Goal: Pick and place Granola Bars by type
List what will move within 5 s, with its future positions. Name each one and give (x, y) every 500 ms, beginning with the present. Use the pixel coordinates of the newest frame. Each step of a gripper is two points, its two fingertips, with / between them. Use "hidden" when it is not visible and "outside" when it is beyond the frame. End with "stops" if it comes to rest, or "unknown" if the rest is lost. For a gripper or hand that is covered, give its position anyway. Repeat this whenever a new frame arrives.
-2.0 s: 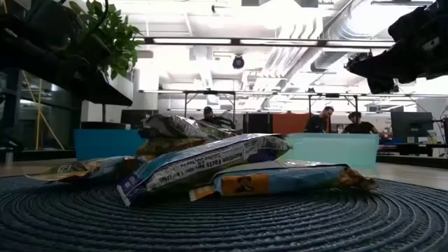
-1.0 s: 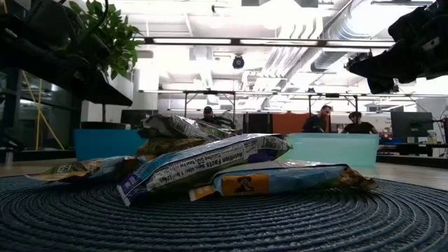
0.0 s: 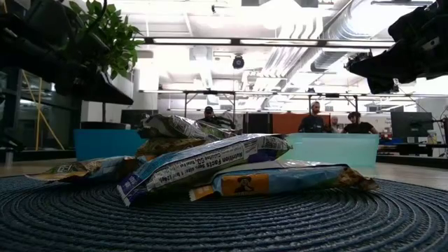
robot's left gripper: (133, 98)/(133, 98) (133, 98)/(133, 98) (133, 83)/(133, 83) (135, 72)/(135, 72) (138, 72)/(138, 72) (138, 72)/(138, 72) (134, 83)/(134, 83) stops
robot's right gripper: (349, 70)/(349, 70) (349, 70)/(349, 70) (349, 70)/(349, 70) (344, 70)/(344, 70) (344, 57)/(344, 57) outside (283, 11)/(283, 11) (254, 10)/(254, 10) outside (272, 25)/(269, 27) (255, 38)/(233, 56)

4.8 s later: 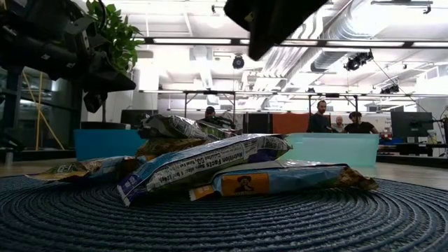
light blue Quaker granola bar: (283, 180) (283, 180) (283, 180) (284, 180) (286, 180) (282, 181) (280, 181) (279, 182) (277, 183) stops
robot's left gripper: (135, 82)/(135, 82) (136, 83)/(136, 83) (129, 99)/(129, 99) stops
robot's right gripper: (271, 42)/(253, 55) (243, 70)/(217, 86) (239, 127)/(212, 129) (243, 151)/(213, 149) (244, 163)/(217, 155) (239, 180)/(218, 173) (235, 180)/(223, 176) (193, 128)/(189, 133) outside outside outside

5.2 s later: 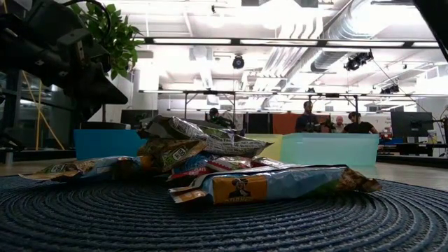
purple and white granola bar: hidden hidden (287, 37) (294, 69) (303, 106) (312, 144) hidden hidden hidden hidden hidden
robot's left gripper: (126, 96)/(126, 96) (126, 96)/(126, 96) (125, 96)/(125, 96) (125, 96)/(125, 96) (120, 91)/(120, 91) (119, 91)/(119, 91) (139, 58)/(138, 55) (137, 1)/outside outside outside outside
robot's right gripper: outside outside (278, 36)/(282, 35) (294, 94)/(298, 93) (309, 132)/(313, 132) (315, 142)/(320, 141) (291, 132)/(298, 135) (272, 83)/(277, 90) (256, 34)/(255, 45) (246, 28)/(240, 39) (234, 73)/(224, 85)

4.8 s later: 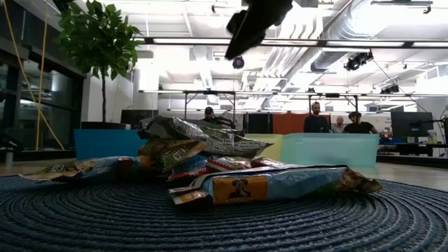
dark purple foil granola bar: (188, 130) (188, 130) (188, 130) (188, 130) (188, 130) (189, 131) (189, 132) (189, 129) (170, 48) hidden hidden
silver and green granola bar: (209, 138) (209, 138) (209, 138) (209, 138) (209, 138) (212, 138) (215, 139) stops
robot's right gripper: (236, 48)/(227, 60) (208, 69)/(201, 78) (183, 77)/(178, 85) (201, 109)/(191, 116) (194, 113)/(183, 119) (208, 142)/(196, 146) (201, 144)/(192, 146) (199, 143)/(195, 145) (163, 49)/(163, 59) outside outside

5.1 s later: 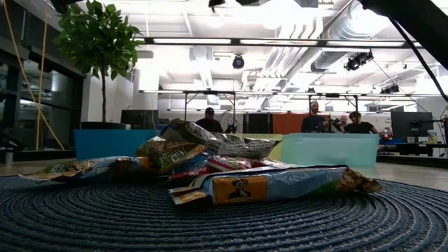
dark purple foil granola bar: hidden (183, 5) (248, 47) (282, 86) (310, 119) (329, 139) (332, 148) hidden hidden hidden hidden
robot's left gripper: outside outside outside (95, 3)/outside stops
robot's right gripper: outside outside (244, 53)/(247, 54) (288, 84)/(291, 83) (309, 128)/(312, 127) (334, 142)/(338, 141) (323, 144)/(328, 143) (297, 134)/(304, 137) (244, 73)/(247, 82) (226, 34)/(223, 43) (242, 45)/(233, 56)

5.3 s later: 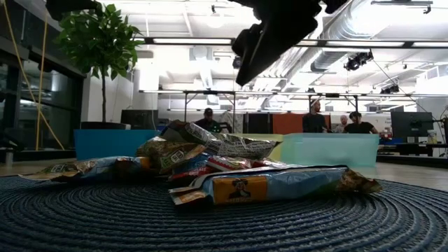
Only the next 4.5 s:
silver and green granola bar: (218, 141) (218, 141) (218, 141) (218, 141) (219, 142) (222, 140) (213, 120) (187, 61) (227, 68) (269, 78)
robot's right gripper: (252, 71)/(240, 81) (242, 103)/(228, 111) (242, 133)/(229, 138) (238, 145)/(227, 149) (238, 154)/(228, 157) (237, 154)/(233, 156) (230, 132)/(226, 135) (187, 65)/(188, 68) (235, 78)/(237, 78) (272, 82)/(274, 82)

